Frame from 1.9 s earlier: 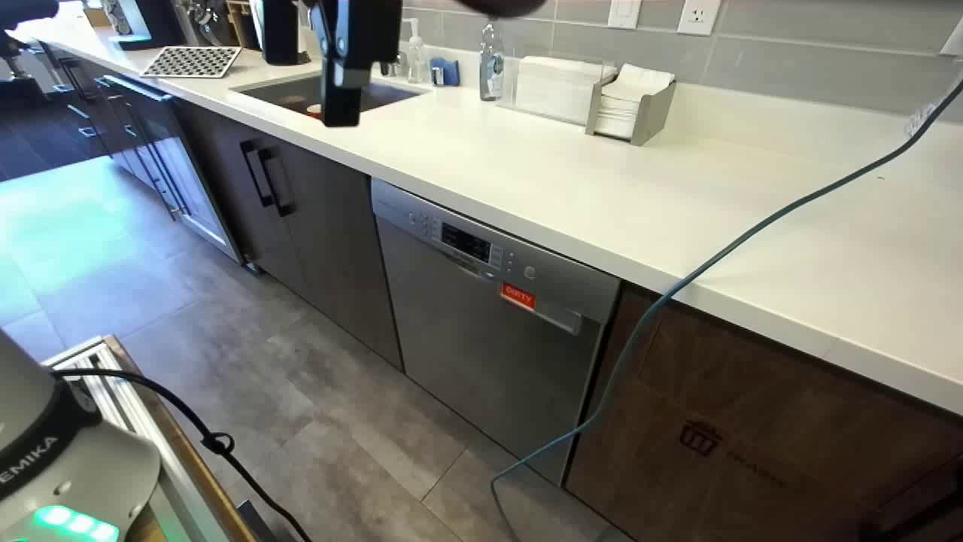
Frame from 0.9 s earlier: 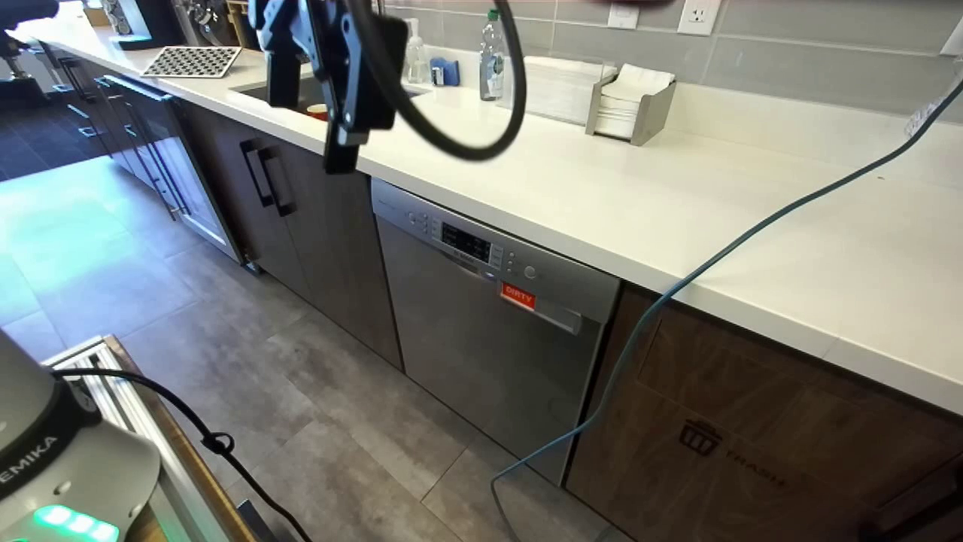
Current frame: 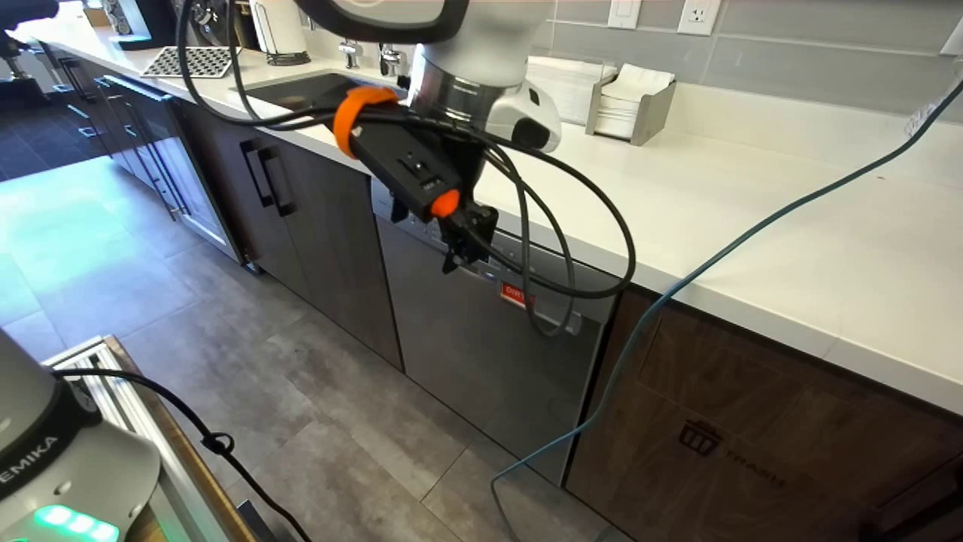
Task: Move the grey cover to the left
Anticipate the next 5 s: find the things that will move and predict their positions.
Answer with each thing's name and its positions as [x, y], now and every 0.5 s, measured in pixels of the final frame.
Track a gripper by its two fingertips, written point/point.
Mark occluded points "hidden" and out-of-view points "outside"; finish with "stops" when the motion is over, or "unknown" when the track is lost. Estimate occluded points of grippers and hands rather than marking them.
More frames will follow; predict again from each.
gripper: [450, 270]/[403, 224] [468, 283]/[423, 234] [468, 283]/[423, 234] [470, 299]/[426, 258] [491, 303]/[449, 268] [496, 308]/[454, 275] [494, 314]/[452, 280] [509, 313]/[466, 284] [521, 318]/[479, 291] [522, 320]/[481, 294] [532, 319]/[491, 294]

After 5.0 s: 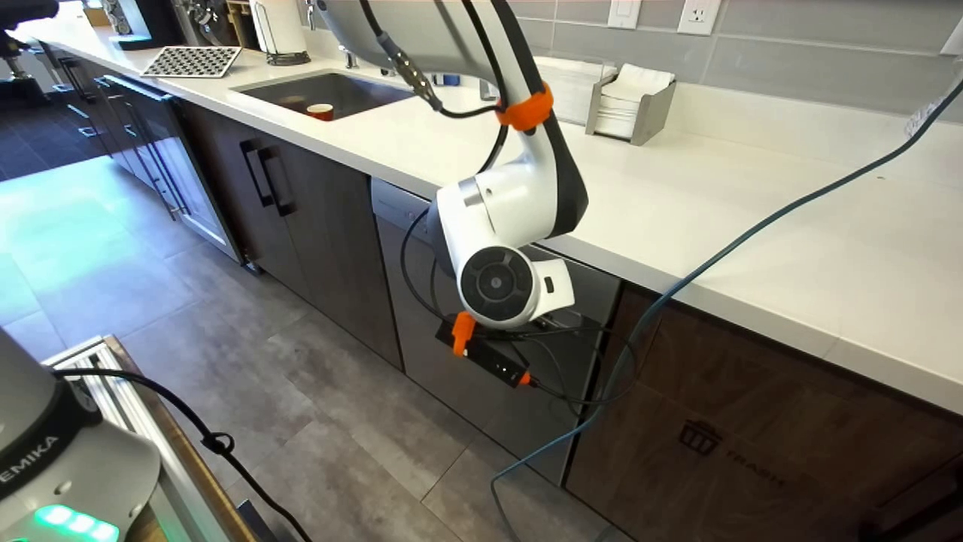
gripper: [532, 319]/[491, 294] [538, 315]/[498, 292] [552, 320]/[510, 298] [554, 319]/[512, 296] [551, 317]/[515, 297] [535, 311]/[520, 303] [521, 306]/[521, 306] [526, 307]/[509, 297] [521, 303]/[519, 302] stops

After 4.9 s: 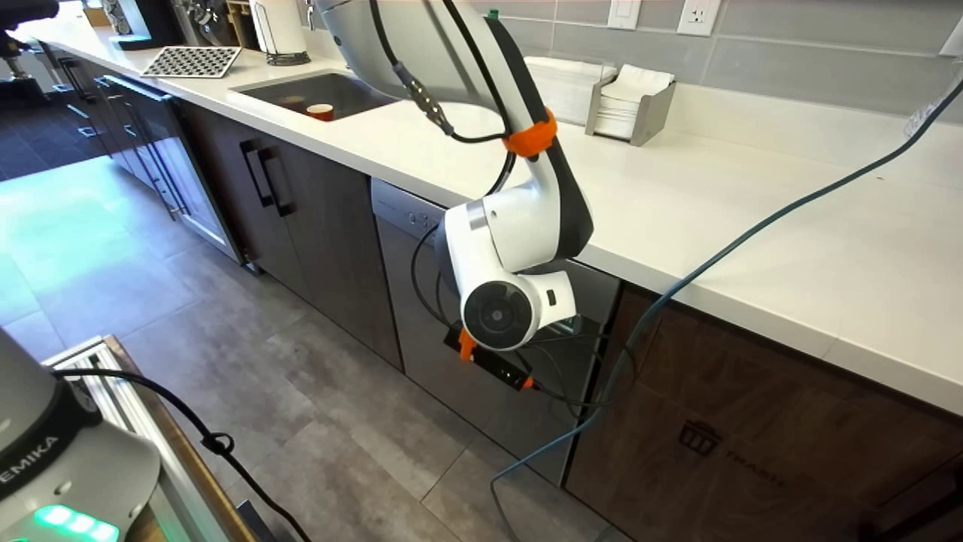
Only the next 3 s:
gripper: [518, 302]/[517, 302] [505, 296]/[505, 296] [498, 292]/[497, 292] [499, 293]/[489, 287] [508, 311]/[478, 291] [521, 324]/[479, 298] [525, 317]/[478, 292]

